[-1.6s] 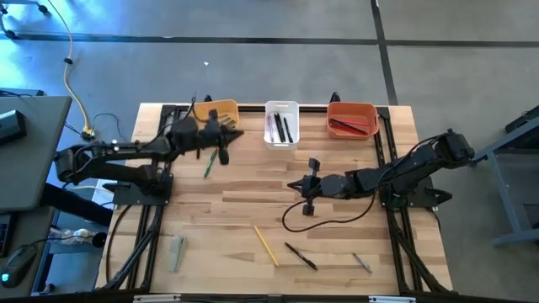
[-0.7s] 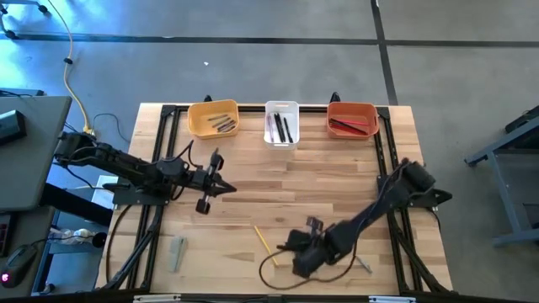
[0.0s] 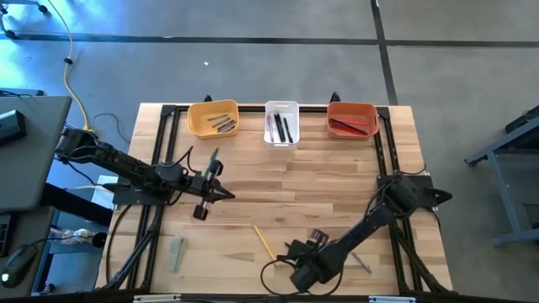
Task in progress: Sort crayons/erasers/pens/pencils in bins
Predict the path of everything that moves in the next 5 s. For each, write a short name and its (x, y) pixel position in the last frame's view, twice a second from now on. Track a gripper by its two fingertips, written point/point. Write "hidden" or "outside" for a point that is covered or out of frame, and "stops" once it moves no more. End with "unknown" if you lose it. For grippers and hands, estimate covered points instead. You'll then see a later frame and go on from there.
black pen: (301, 256) (299, 254) (297, 243) (291, 204) (283, 157) (283, 130) (284, 120) (285, 121) stops
robot's right gripper: (301, 259)/(304, 252) (301, 254)/(302, 252) (297, 245)/(298, 244) (298, 213)/(298, 212) (283, 151)/(284, 150) (281, 122)/(282, 122) (282, 124)/(283, 124) (282, 125)/(282, 125) (280, 126)/(283, 124) (273, 117)/(273, 117) (282, 149)/(282, 149)

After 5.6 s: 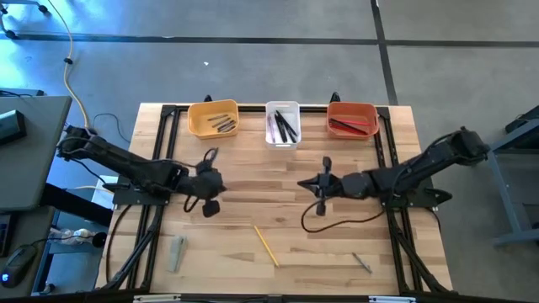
green pen: (211, 163) (211, 163) hidden hidden (222, 163) (240, 145) (264, 126) (278, 121) (282, 122) (283, 125) (284, 126)
robot's left gripper: (227, 190)/(227, 190) (209, 172)/(213, 177) (206, 166)/(211, 171) (206, 171)/(211, 176) (210, 173)/(210, 173) (229, 158)/(229, 159) (258, 130)/(258, 131) (273, 127)/(274, 128) (273, 130)/(274, 131) (272, 127)/(274, 130) (273, 144)/(273, 145)

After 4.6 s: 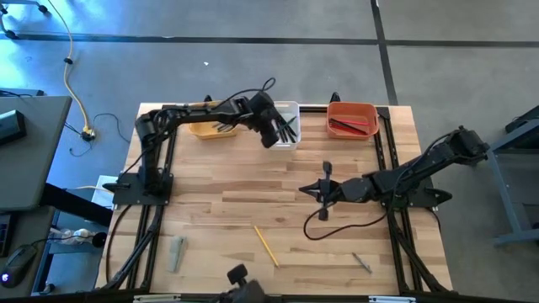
gray crayon: (361, 263) (361, 263) (361, 263) hidden hidden hidden hidden hidden hidden (282, 208) (282, 208)
robot's left gripper: (273, 128)/(274, 130) (271, 151)/(271, 151) (248, 196)/(248, 196) (244, 204)/(244, 204) (244, 204)/(244, 204) (244, 205)/(244, 205) (245, 203)/(245, 203) (245, 201)/(245, 201) (255, 204)/(254, 208) (260, 201)/(258, 210) (275, 205)/(273, 215)
robot's right gripper: (299, 189)/(299, 189) (303, 186)/(303, 186) (316, 207)/(316, 207) (348, 246)/(348, 246) (364, 263)/(365, 262) (362, 265)/(366, 261) (361, 263)/(363, 261) (338, 243)/(339, 243) (291, 228)/(291, 228) (274, 209)/(274, 209) (274, 209)/(274, 209)

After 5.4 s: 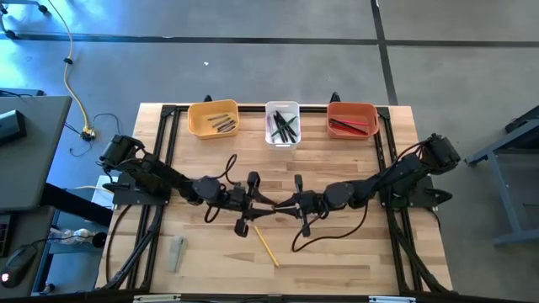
gray crayon: (282, 208) (277, 201) (248, 154) hidden hidden hidden (221, 121) stops
robot's left gripper: (277, 205)/(276, 212) (274, 209)/(274, 209) (255, 164)/(255, 164) (223, 110)/(223, 110) (220, 111)/(221, 111) (225, 112)/(225, 112) (224, 108)/(226, 111) (239, 118)/(239, 119) (233, 158)/(233, 158) (232, 164)/(232, 164) (232, 168)/(232, 168)
robot's right gripper: (274, 209)/(274, 209) (274, 211)/(273, 203) (274, 195)/(274, 187) (284, 165)/(284, 165) (285, 159)/(285, 159) (285, 159)/(285, 159) (286, 159)/(286, 159) (285, 166)/(285, 166) (281, 180)/(281, 180) (270, 209)/(270, 209) (267, 240)/(268, 238)

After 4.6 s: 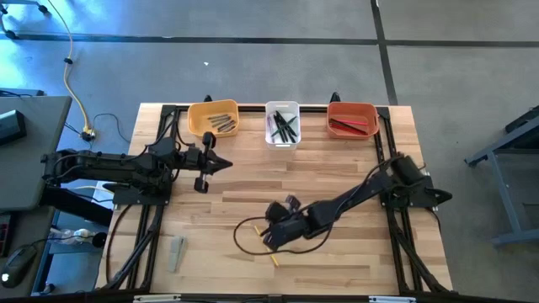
yellow pencil: (266, 246) (266, 246) (269, 244) (275, 239) (282, 227) (300, 213) (335, 163) (347, 126) stops
robot's right gripper: (268, 219)/(268, 219) (265, 247)/(267, 243) (272, 243)/(273, 240) (278, 239)/(279, 236) (281, 226)/(281, 226) (285, 213)/(285, 213) (317, 153)/(317, 153) (345, 121)/(345, 121) (353, 120)/(353, 120) stops

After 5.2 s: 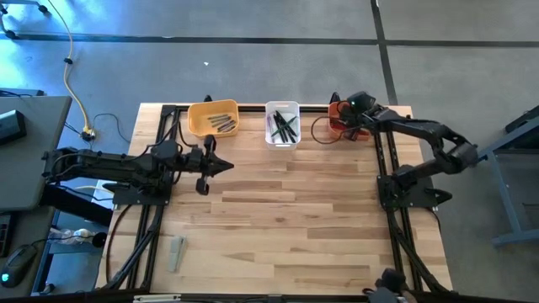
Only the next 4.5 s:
robot's left gripper: (234, 167)/(234, 167) (229, 165)/(229, 165) (220, 165)/(220, 165) (217, 165)/(217, 165) (213, 167)/(213, 167) (206, 161)/(206, 161) (208, 161)/(208, 161) (210, 162)/(210, 163) stops
robot's right gripper: (351, 120)/(353, 115) (333, 116)/(333, 116) (310, 121)/(310, 121) (318, 138)/(318, 138) (332, 145)/(332, 145) (340, 144)/(340, 144) (341, 148)/(341, 148) stops

